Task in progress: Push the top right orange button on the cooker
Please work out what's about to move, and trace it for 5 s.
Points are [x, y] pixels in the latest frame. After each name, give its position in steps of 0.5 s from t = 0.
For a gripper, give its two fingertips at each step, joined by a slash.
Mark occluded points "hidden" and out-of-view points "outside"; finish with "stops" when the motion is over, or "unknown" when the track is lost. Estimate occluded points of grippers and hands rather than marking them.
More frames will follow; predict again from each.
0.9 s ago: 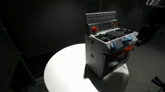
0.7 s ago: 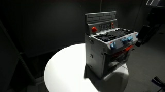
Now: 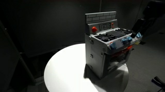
black two-finger gripper: [132, 38]/[140, 35] [123, 30]/[133, 26] [118, 26]/[128, 23] [116, 25]/[125, 23] [113, 26]/[123, 23] [112, 26]/[122, 24] [112, 26]/[122, 24] [113, 26]/[123, 24] [113, 25]/[123, 22] stops

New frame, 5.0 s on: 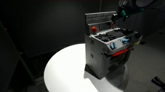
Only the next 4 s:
black two-finger gripper: [114, 24]/[124, 21] [113, 24]/[123, 22] [113, 24]/[123, 22] [112, 25]/[123, 22] [113, 25]/[123, 23] [118, 27]/[128, 24] [125, 29]/[136, 27] [137, 32]/[149, 30] [143, 33]/[156, 31]

